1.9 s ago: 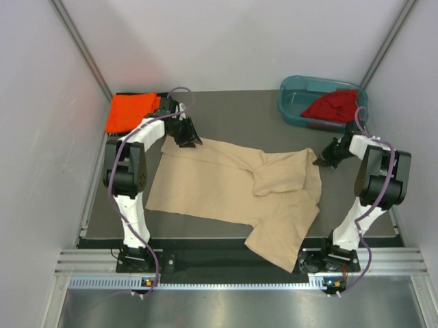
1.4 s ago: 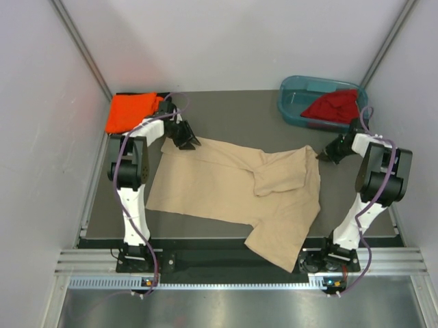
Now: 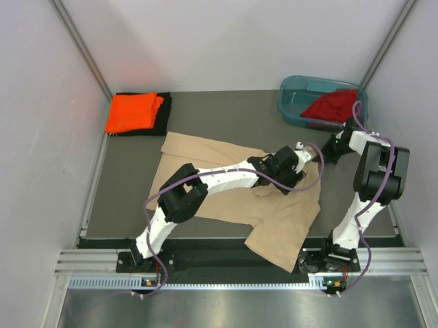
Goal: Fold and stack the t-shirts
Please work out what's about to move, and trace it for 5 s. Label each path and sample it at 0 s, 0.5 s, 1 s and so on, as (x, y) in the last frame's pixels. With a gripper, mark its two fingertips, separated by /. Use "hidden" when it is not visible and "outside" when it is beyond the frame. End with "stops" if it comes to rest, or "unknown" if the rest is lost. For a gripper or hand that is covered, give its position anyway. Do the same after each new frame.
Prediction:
robot's left gripper: (283, 179)/(292, 189) (289, 180)/(297, 190) (293, 183)/(293, 183) (294, 178)/(294, 178) (293, 177)/(293, 177) (293, 177)/(293, 177) (292, 179)/(292, 179) (289, 191)/(290, 194) (256, 150)/(264, 156) (207, 134)/(216, 134) (186, 141)/(194, 139)
robot's right gripper: (313, 161)/(313, 161) (314, 160)/(314, 161) (314, 161)/(314, 161) (317, 161)/(317, 161) (315, 162)/(315, 162) (313, 157)/(313, 157) (312, 157)/(312, 157) (319, 159)/(319, 159) (322, 160)/(322, 160) (326, 161)/(327, 162) (336, 153)/(340, 157)

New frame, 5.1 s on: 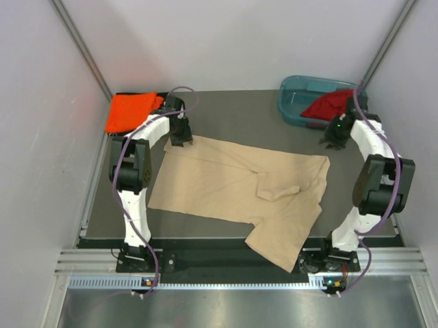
robot's left gripper: (183, 146)/(191, 144) (176, 147)/(183, 145) (175, 148)/(184, 145) (216, 162)/(225, 162) (253, 194)/(260, 194) (249, 190)/(256, 191) (246, 189)/(253, 190) (246, 189)/(253, 190) (246, 188)/(253, 188) (245, 188)/(252, 188) (244, 190)/(254, 193)
robot's right gripper: (322, 144)/(327, 148) (305, 157)/(309, 158) (303, 147)/(311, 150) (289, 176)/(301, 178) (285, 199)/(294, 201) (277, 173)/(285, 175) (280, 165)/(286, 167) (289, 177)/(293, 179) (290, 180)/(295, 182) (292, 183)/(292, 183) (288, 182)/(288, 182)

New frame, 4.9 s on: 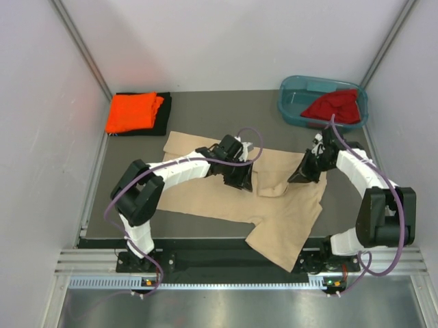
robot's left gripper: (243, 189)/(252, 191) (249, 191)/(257, 196) (253, 179)/(262, 186) (263, 190)/(267, 194) (263, 190)/(265, 191) (260, 191)/(260, 191) (253, 193)/(253, 193) stops
robot's right gripper: (289, 181)/(289, 181) (295, 171)/(295, 171) (293, 162)/(293, 162) (294, 160)/(294, 160) (294, 161)/(294, 161) (297, 168)/(297, 168) (298, 188)/(298, 188) (299, 203)/(299, 203) (299, 212)/(299, 212) (298, 214)/(298, 214) (297, 216)/(298, 216)

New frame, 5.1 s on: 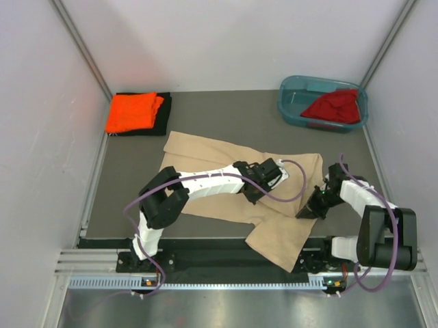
beige t-shirt: (244, 191) (244, 191) (244, 191) (245, 190) (251, 183) (252, 181) (252, 181) (246, 182) (239, 183) stops
robot's left gripper: (252, 198)/(252, 198) (250, 185)/(256, 192) (210, 142)/(216, 143) (192, 140)/(198, 138) (189, 142)/(195, 140) (182, 143)/(190, 141) (175, 141)/(183, 139) (170, 155)/(177, 153) (154, 160)/(161, 157) (130, 167)/(137, 164) (135, 158)/(145, 152)
robot's right gripper: (297, 217)/(298, 217) (303, 183)/(309, 187) (308, 155)/(313, 159) (312, 152)/(317, 156) (316, 143)/(321, 147) (316, 139)/(321, 144) (314, 140)/(320, 144) (313, 140)/(320, 144) (298, 136)/(307, 139) (276, 135)/(286, 137) (278, 137)/(288, 138)

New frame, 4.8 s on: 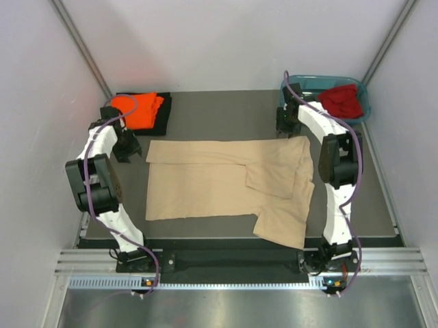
robot's left gripper: (131, 162)/(141, 156) (148, 162)/(157, 155) (173, 175)/(183, 170) (176, 181)/(186, 177) (164, 185)/(173, 178) (157, 188)/(165, 180) (150, 200)/(156, 191) (145, 222)/(150, 211) (144, 225)/(148, 217) (148, 218)/(148, 218) (146, 221)/(146, 221)
robot's right gripper: (278, 137)/(287, 138) (293, 142)/(303, 145) (296, 165)/(306, 167) (306, 204)/(314, 209) (305, 221)/(312, 226) (302, 222)/(306, 225) (304, 218)/(304, 218) (305, 211)/(305, 211) (305, 212)/(305, 212) (309, 215)/(309, 215) (314, 216)/(314, 216)

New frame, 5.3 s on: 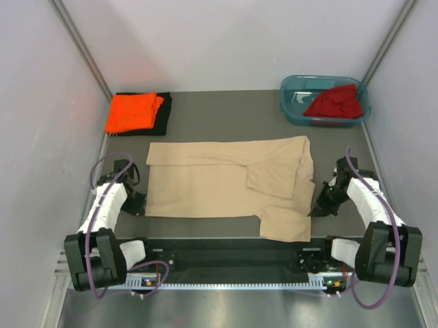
beige t-shirt: (237, 183) (235, 180) (235, 178) (233, 173) (234, 174) (234, 168) (233, 165) stops
robot's left gripper: (143, 214)/(143, 214) (139, 209)/(139, 209) (140, 206)/(140, 206) (140, 206)/(140, 206) (143, 206)/(143, 206) (144, 186)/(144, 186) (145, 170)/(145, 170) (148, 166)/(148, 166) (149, 162)/(149, 162) (149, 163)/(149, 163) (135, 161)/(147, 154)
robot's right gripper: (310, 215)/(310, 215) (305, 209)/(305, 209) (311, 194)/(311, 194) (318, 186)/(318, 186) (323, 188)/(323, 188) (319, 175)/(319, 175) (313, 163)/(313, 163) (311, 157)/(311, 157) (308, 158)/(308, 158) (307, 156)/(307, 156) (308, 150)/(316, 154)

